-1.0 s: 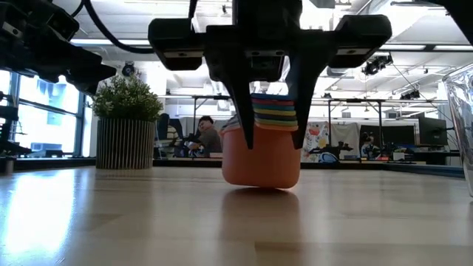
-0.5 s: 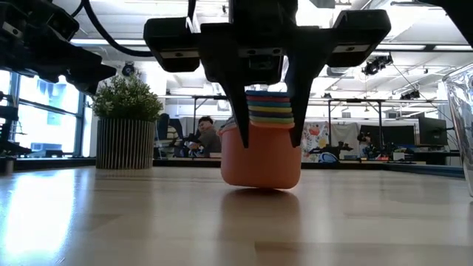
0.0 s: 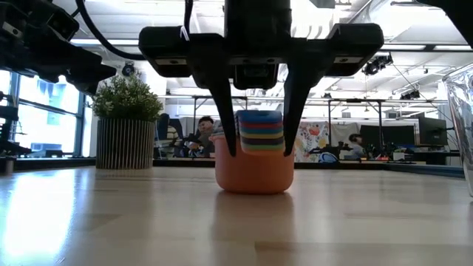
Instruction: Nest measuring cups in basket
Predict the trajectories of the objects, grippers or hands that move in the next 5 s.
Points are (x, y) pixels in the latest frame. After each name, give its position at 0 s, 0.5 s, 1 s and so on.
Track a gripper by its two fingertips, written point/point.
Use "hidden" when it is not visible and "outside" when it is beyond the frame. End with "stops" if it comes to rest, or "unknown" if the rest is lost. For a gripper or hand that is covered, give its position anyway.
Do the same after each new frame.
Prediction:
stack of nested colorful measuring cups: (254, 154) (254, 154) (251, 153) (254, 145) (264, 117) (295, 50) (348, 13) (448, 9) hidden hidden hidden
robot's right gripper: (240, 154)/(286, 154) (245, 155)/(277, 155) (243, 156)/(274, 156) (248, 147)/(280, 148) (255, 124)/(287, 126) (296, 50)/(324, 54) outside outside outside outside outside

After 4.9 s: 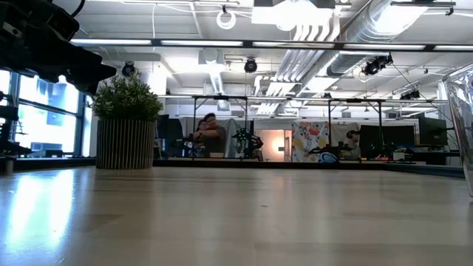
robot's right gripper: outside outside outside outside outside outside/(336, 12) (378, 32)/(369, 43) (375, 68)/(366, 76) stops

